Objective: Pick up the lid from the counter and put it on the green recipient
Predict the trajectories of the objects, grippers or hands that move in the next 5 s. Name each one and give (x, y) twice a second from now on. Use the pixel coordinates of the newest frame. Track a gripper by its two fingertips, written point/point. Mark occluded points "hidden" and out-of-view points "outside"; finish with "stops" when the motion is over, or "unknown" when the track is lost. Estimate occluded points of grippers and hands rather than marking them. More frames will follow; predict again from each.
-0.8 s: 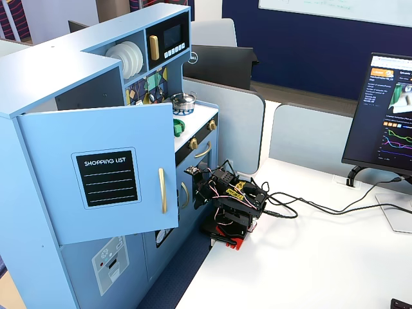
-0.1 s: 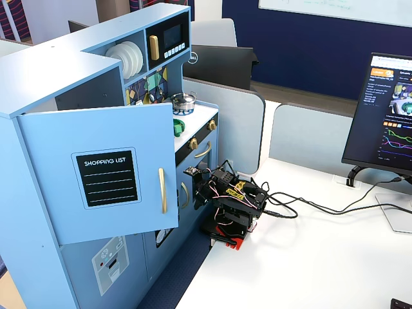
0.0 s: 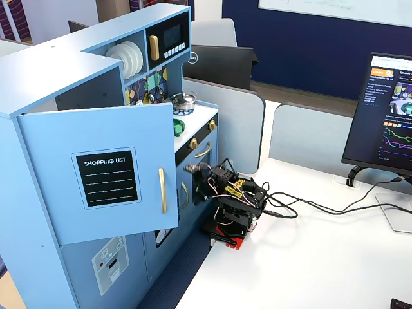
green lid: (169, 126) (169, 126) (169, 126) (169, 126) (169, 126) (169, 126) (168, 126) (166, 117) (155, 102) (143, 107) hidden
black robot gripper: (195, 205)/(194, 202) (173, 140)/(186, 129) (173, 133)/(191, 121) (172, 132)/(188, 122) (170, 131)/(185, 123) (169, 130)/(181, 125) (169, 130)/(177, 126) (169, 122)/(174, 118) (163, 108)/(168, 105) (154, 114)/(159, 110) (150, 120)/(155, 116)

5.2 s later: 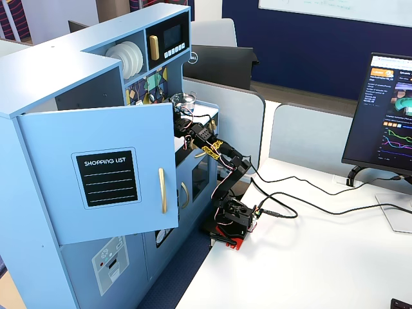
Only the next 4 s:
black robot gripper: (149, 122)/(154, 118) (148, 126)/(153, 122) (147, 128)/(155, 122) (147, 129)/(156, 122) (152, 123)/(161, 116) (165, 140)/(172, 131) (177, 168)/(181, 158) (191, 197)/(191, 191) (196, 208)/(195, 205)

